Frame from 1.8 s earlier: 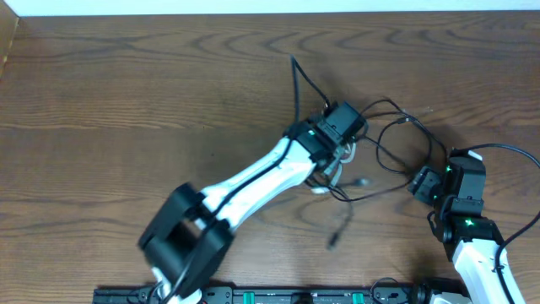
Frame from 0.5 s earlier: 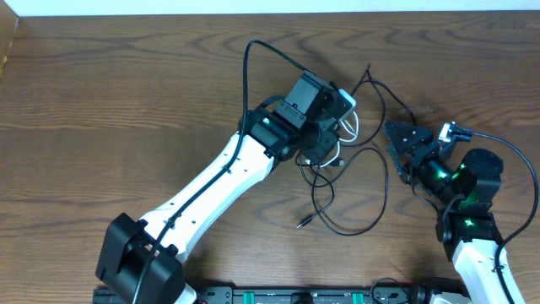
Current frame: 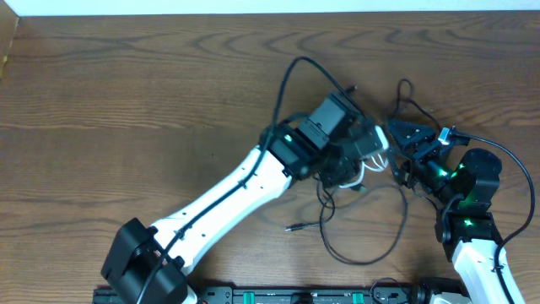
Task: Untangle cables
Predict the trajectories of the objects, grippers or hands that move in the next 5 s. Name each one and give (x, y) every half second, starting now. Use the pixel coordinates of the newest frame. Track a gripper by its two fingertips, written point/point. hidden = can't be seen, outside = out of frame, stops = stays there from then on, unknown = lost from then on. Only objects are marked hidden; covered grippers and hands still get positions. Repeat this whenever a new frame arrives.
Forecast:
white cable: (366, 167) (375, 176) (374, 171) (373, 171) (373, 170) (368, 169) (363, 169) (362, 168) (363, 167) (365, 168) (367, 165)
thin black cable: (400, 120) (405, 128) (404, 127) (404, 127) (404, 127) (404, 127) (403, 127) (404, 128) (405, 130) (408, 136) (408, 139)
left gripper: (348, 180)/(339, 184) (352, 183)/(343, 188) (349, 180)/(340, 185) (349, 179)/(340, 184) (350, 179)/(341, 184) (353, 178)/(344, 183) (356, 177)/(346, 182) (357, 175)/(347, 180) (355, 172)/(345, 177) (353, 166)/(343, 171) (351, 160)/(341, 165)
right gripper: (389, 122)/(390, 154) (393, 137)/(392, 162) (395, 142)/(394, 160) (395, 145)/(394, 159) (394, 146)/(393, 156) (391, 147)/(390, 155) (389, 148)/(387, 154) (387, 148)/(386, 154) (386, 149)/(384, 154) (383, 150)/(381, 155) (386, 153)/(385, 158)

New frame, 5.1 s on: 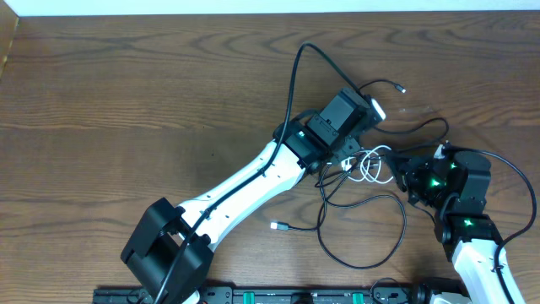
white cable: (368, 165) (366, 165) (362, 166) (357, 168) (356, 166) (356, 165) (357, 166) (358, 167) (356, 167) stops
left gripper: (350, 159)/(340, 164) (356, 179)/(346, 184) (353, 175)/(343, 180) (351, 172)/(341, 177) (348, 169)/(339, 174) (348, 169)/(338, 174) (351, 171)/(342, 176) (352, 173)/(343, 177) (351, 172)/(342, 177) (354, 164)/(345, 169) (355, 165)/(346, 170)
right gripper: (387, 154)/(386, 159) (382, 149)/(381, 154) (379, 149)/(378, 154) (376, 149)/(374, 154) (381, 153)/(379, 159) (388, 142)/(385, 156) (391, 141)/(387, 158) (394, 144)/(390, 160) (396, 149)/(392, 161) (387, 150)/(384, 158) (386, 148)/(384, 154)

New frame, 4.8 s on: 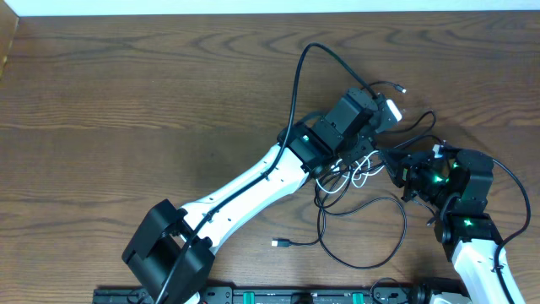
white cable: (351, 171) (359, 170) (363, 169) (362, 168) (364, 164) (366, 166) (365, 162) (363, 156) (369, 157) (374, 161) (378, 163)
thin black cable: (408, 141) (410, 139) (410, 137) (409, 135) (409, 139) (413, 153) (413, 155) (413, 153) (414, 153) (416, 152) (417, 146)
left gripper: (355, 160)/(346, 165) (355, 173)/(345, 178) (353, 177)/(343, 182) (350, 175)/(341, 180) (351, 173)/(341, 178) (354, 172)/(344, 177) (354, 169)/(344, 174) (353, 165)/(344, 170) (357, 168)/(348, 173) (363, 175)/(354, 180) (368, 181)/(359, 186)
right gripper: (381, 150)/(380, 156) (393, 145)/(391, 151) (397, 141)/(395, 148) (396, 139)/(393, 146) (394, 143)/(391, 150) (401, 161)/(399, 168) (398, 155)/(396, 167) (392, 143)/(390, 160) (390, 140)/(387, 158) (396, 145)/(393, 160) (400, 151)/(397, 163)

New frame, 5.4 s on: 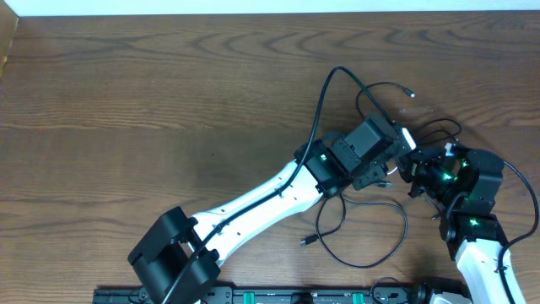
white cable: (377, 162) (376, 160) (374, 157) (369, 151) (358, 145) (354, 146) (360, 147) (365, 147) (360, 149) (354, 152) (350, 154)
thick black USB cable: (356, 216) (351, 211) (346, 206) (341, 201) (338, 199) (339, 199) (339, 199) (341, 199) (341, 201) (340, 203) (339, 205)
thin black cable: (418, 141) (417, 141) (416, 142) (413, 139) (408, 134) (407, 134) (409, 136) (410, 133) (408, 133) (406, 133) (404, 136)
left gripper: (368, 181)/(359, 186) (363, 173)/(353, 178) (358, 165)/(348, 171) (349, 156)/(339, 162) (331, 141)/(319, 151) (322, 136)/(309, 148) (336, 151)/(322, 162) (343, 159)/(329, 169) (342, 161)/(329, 170) (340, 163)/(329, 170) (338, 164)/(328, 170)
right gripper: (400, 154)/(397, 162) (396, 150)/(394, 158) (392, 147)/(390, 154) (386, 143)/(384, 149) (381, 139)/(379, 144) (382, 138)/(380, 143) (386, 140)/(384, 145) (386, 137)/(384, 142) (381, 139)/(379, 144) (376, 142)/(374, 147) (371, 144)/(369, 149)

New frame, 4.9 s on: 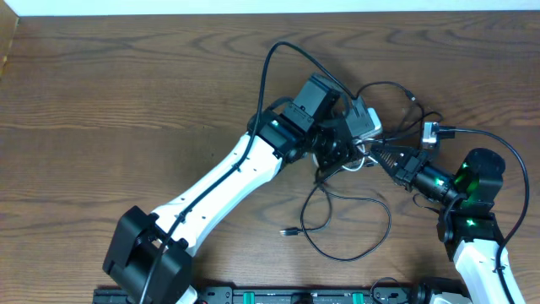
white cable: (349, 154) (354, 154) (354, 153) (356, 154) (360, 154) (360, 155) (358, 158) (358, 161) stops
thick black USB cable: (339, 205) (339, 205) (337, 203) (331, 203) (329, 203) (328, 203) (326, 203) (324, 203) (320, 200) (316, 197) (314, 195)
thin black cable: (404, 134) (403, 142) (402, 144) (401, 150) (400, 150) (400, 149) (400, 149) (400, 150) (402, 153) stops
right gripper: (371, 144)/(370, 149) (370, 144)/(368, 149) (370, 144)/(369, 149) (375, 151)/(373, 156) (378, 150)/(376, 155) (377, 145)/(375, 150) (373, 143)/(371, 148) (373, 145)/(371, 150) (374, 151)/(373, 156) (376, 158)/(374, 163) (378, 152)/(377, 157)

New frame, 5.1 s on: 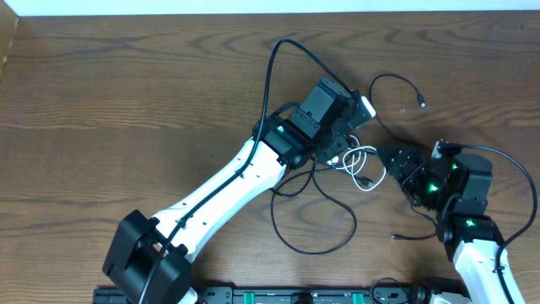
white cable: (354, 162) (350, 160) (350, 160) (347, 158) (343, 156) (346, 144) (346, 151) (349, 156) (351, 157) (353, 144) (360, 144)
thick black USB cable: (314, 195) (314, 195) (314, 195) (314, 193) (314, 192) (321, 187) (324, 192) (328, 197) (330, 200) (331, 189) (331, 188)
thin black cable: (403, 154) (403, 150) (403, 150) (403, 150) (400, 149) (401, 132) (401, 130) (402, 132) (402, 134) (396, 136) (397, 137)
left gripper: (338, 155)/(327, 160) (327, 149)/(314, 157) (327, 149)/(314, 157) (315, 135)/(300, 148) (318, 138)/(304, 151) (329, 149)/(317, 160) (339, 147)/(328, 156) (342, 147)/(332, 154) (337, 154)/(327, 162) (326, 147)/(316, 156) (316, 137)/(308, 147)
right gripper: (379, 148)/(377, 153) (376, 153)/(375, 159) (369, 166)/(366, 173) (362, 168)/(359, 175) (369, 160)/(365, 165) (363, 132)/(360, 137) (360, 131)/(357, 136) (363, 130)/(360, 135) (373, 126)/(371, 131) (387, 121)/(384, 126) (399, 117)/(397, 122)

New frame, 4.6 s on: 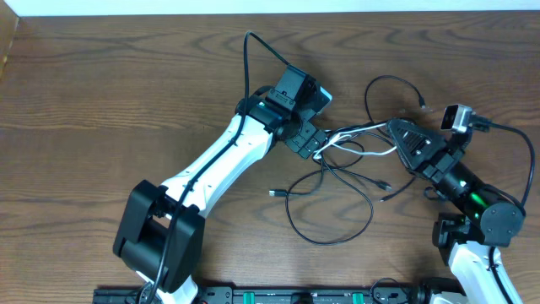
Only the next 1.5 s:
white cable: (353, 141) (362, 145) (372, 149) (381, 153)
left gripper: (324, 145)/(314, 155) (314, 135)/(306, 145) (305, 124)/(299, 135) (295, 114)/(291, 125)
right gripper: (390, 120)/(387, 125) (402, 116)/(399, 121) (413, 112)/(410, 117) (425, 108)/(422, 112)

